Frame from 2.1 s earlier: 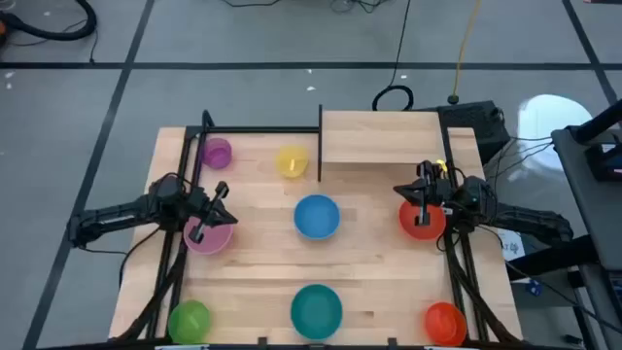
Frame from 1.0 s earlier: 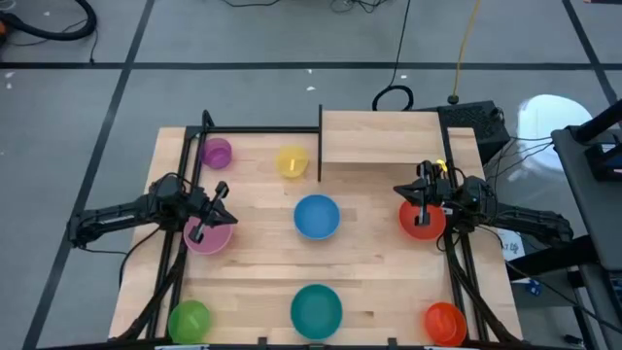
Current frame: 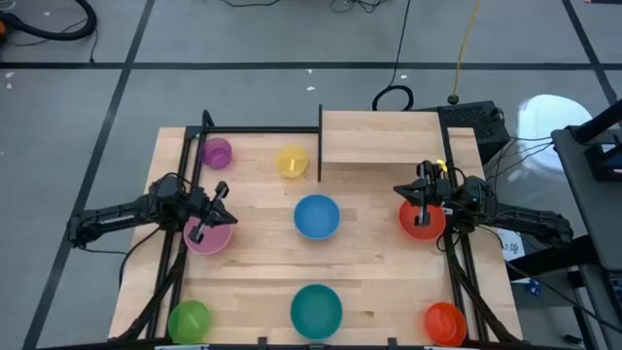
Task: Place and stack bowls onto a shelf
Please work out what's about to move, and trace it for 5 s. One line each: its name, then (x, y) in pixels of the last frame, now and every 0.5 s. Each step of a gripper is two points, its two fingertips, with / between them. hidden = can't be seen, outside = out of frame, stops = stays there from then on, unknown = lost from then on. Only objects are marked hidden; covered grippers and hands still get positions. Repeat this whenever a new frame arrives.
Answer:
robot's left gripper: (238, 223)/(237, 225) (237, 223)/(237, 224) (239, 215)/(238, 216) (242, 207)/(241, 208) (234, 204)/(234, 205) (250, 195)/(249, 196) (257, 184)/(257, 185) (258, 183)/(258, 184) (260, 185)/(260, 186) (277, 189)/(276, 194) (293, 205)/(291, 212)
robot's right gripper: (392, 190)/(392, 190) (392, 190)/(392, 190) (396, 187)/(396, 187) (399, 179)/(399, 179) (404, 179)/(404, 179) (414, 176)/(414, 176) (414, 176)/(414, 176) (421, 168)/(421, 168) (421, 168)/(421, 168) (425, 166)/(425, 166) (427, 165)/(427, 165)

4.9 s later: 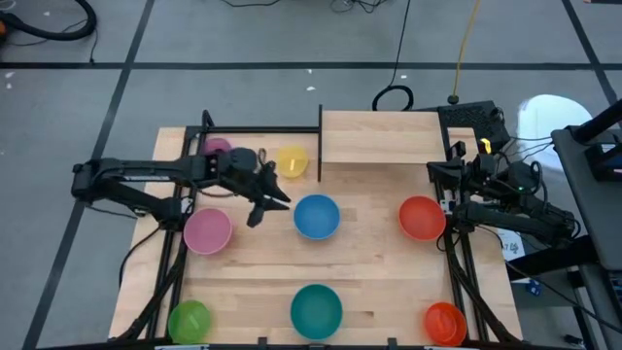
blue bowl: (317, 217) (317, 217) (317, 217) (317, 217) (321, 216) (315, 209) (308, 194) (309, 140) (324, 88) (345, 113) (339, 122)
robot's left gripper: (291, 203)/(290, 210) (296, 215)/(293, 221) (298, 226)/(293, 231) (299, 228)/(295, 233) (305, 225)/(301, 231) (304, 228)/(304, 229) (303, 217)/(303, 217) (310, 166)/(310, 166) (328, 118)/(328, 118) (344, 139)/(344, 139) (338, 148)/(338, 148)

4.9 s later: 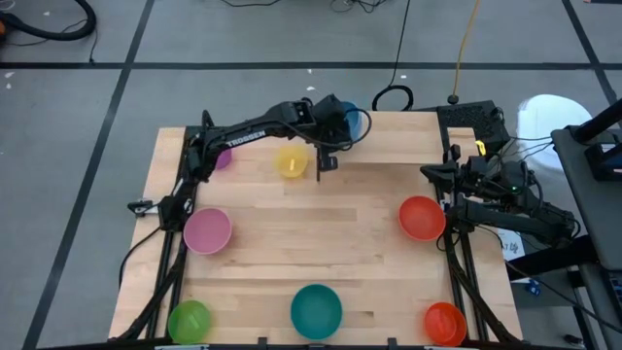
blue bowl: (340, 122) (336, 124) (338, 127) (342, 129) (347, 130) stops
robot's left gripper: (340, 147)/(340, 147) (334, 146)/(335, 149) (340, 143)/(341, 148) (304, 127)/(306, 132) (301, 145)/(303, 150) (318, 145)/(320, 149) (298, 146)/(301, 150) (271, 149)/(274, 153) (267, 170)/(269, 175) (258, 186)/(259, 191) (259, 188)/(260, 193)
robot's right gripper: (420, 169)/(420, 169) (420, 170)/(420, 170) (420, 170)/(420, 170) (420, 170)/(420, 170) (420, 170)/(420, 170) (420, 170)/(420, 170) (420, 169)/(420, 169) (414, 175)/(414, 175) (410, 188)/(410, 188) (416, 215)/(416, 215) (409, 213)/(411, 209)

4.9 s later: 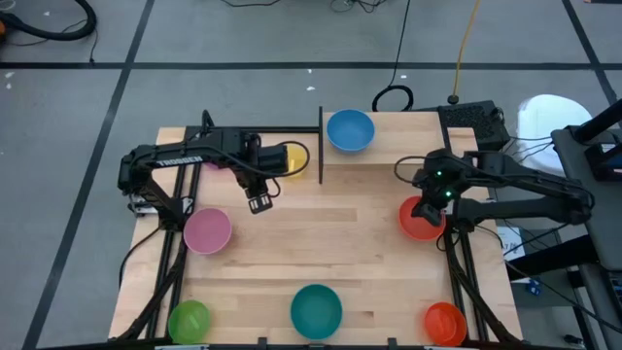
red bowl: (422, 218) (422, 218) (422, 218) (422, 218) (422, 212) (420, 206) (416, 199) (406, 183) (388, 159) (369, 134) (356, 121)
robot's right gripper: (410, 215)/(411, 211) (403, 222)/(406, 219) (396, 222)/(399, 219) (398, 221)/(401, 219) (397, 223)/(401, 220) (398, 220)/(399, 219) (401, 219)/(401, 219) (404, 194)/(404, 194) (383, 161)/(383, 161) (359, 131)/(359, 131) (350, 138)/(350, 138)

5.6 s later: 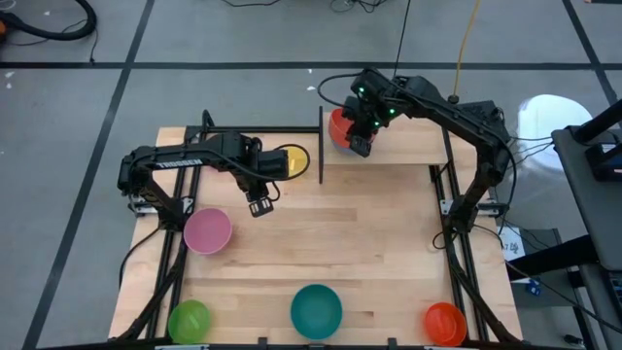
robot's left gripper: (259, 190)/(260, 195) (259, 190)/(260, 195) (258, 190)/(260, 195) (258, 190)/(260, 195) (258, 190)/(260, 196) (278, 211)/(279, 216) (290, 253)/(291, 259) (294, 282)/(296, 287) (300, 288)/(301, 293) (300, 292)/(302, 297) (301, 296)/(302, 297)
robot's right gripper: (346, 139)/(347, 134) (344, 123)/(345, 119) (337, 131)/(337, 131) (337, 141)/(337, 141) (348, 137)/(348, 137) (383, 142)/(383, 142) (405, 141)/(405, 141) (416, 144)/(416, 144) stops

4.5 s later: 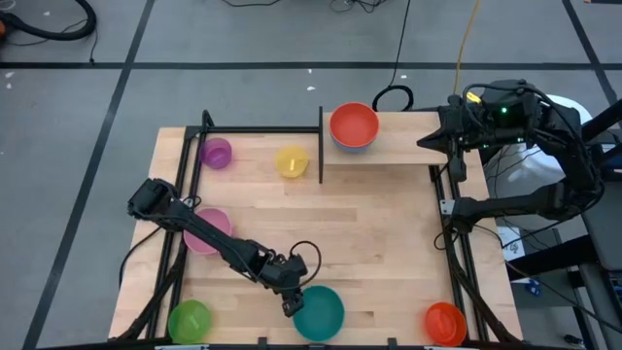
teal bowl: (318, 313) (308, 314) (333, 283) (328, 202) (328, 147) (329, 108) (335, 112) (341, 117) (354, 123) stops
robot's left gripper: (300, 292)/(302, 297) (301, 296)/(302, 297) (323, 269)/(323, 269) (318, 188)/(318, 188) (304, 119)/(304, 119) (319, 92)/(319, 92) (330, 100)/(330, 100) (330, 99)/(332, 101) (334, 90)/(336, 93) (318, 74)/(321, 77) (299, 68)/(302, 71)
robot's right gripper: (417, 144)/(417, 144) (417, 144)/(417, 144) (418, 145)/(418, 145) (422, 145)/(422, 145) (418, 139)/(418, 139) (415, 122)/(415, 122) (411, 122)/(411, 122) (412, 123)/(412, 123) (411, 123)/(411, 123) (368, 105)/(368, 105) (363, 110)/(363, 110)

